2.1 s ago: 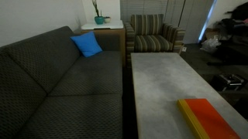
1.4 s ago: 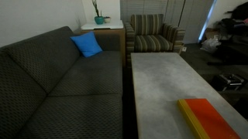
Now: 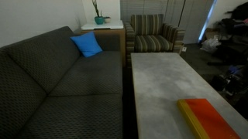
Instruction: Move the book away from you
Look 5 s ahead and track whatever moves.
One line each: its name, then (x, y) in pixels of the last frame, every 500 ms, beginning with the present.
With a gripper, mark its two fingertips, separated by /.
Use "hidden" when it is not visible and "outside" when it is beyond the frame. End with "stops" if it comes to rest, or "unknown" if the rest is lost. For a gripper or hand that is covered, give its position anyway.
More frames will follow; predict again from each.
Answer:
orange and yellow book: (209, 123) (209, 123) (209, 123) (209, 123) (209, 123) (209, 123) (206, 123) (203, 125) (199, 126) (196, 128) (194, 130)
black robot gripper: (228, 97)/(244, 98) (225, 101)/(242, 102) (223, 109)/(240, 110) (220, 109)/(230, 110) (216, 110)/(220, 110) (215, 110)/(216, 110) (211, 110)/(213, 110) (207, 111)/(209, 111) (203, 113)/(205, 113) (199, 114)/(201, 114) (196, 116)/(200, 117)

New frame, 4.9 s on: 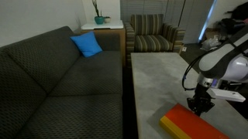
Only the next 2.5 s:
black robot gripper: (197, 116)/(199, 117) (193, 114)/(206, 117) (206, 110)/(223, 110) (215, 107)/(232, 108) (224, 103)/(240, 105) (229, 101)/(246, 103)

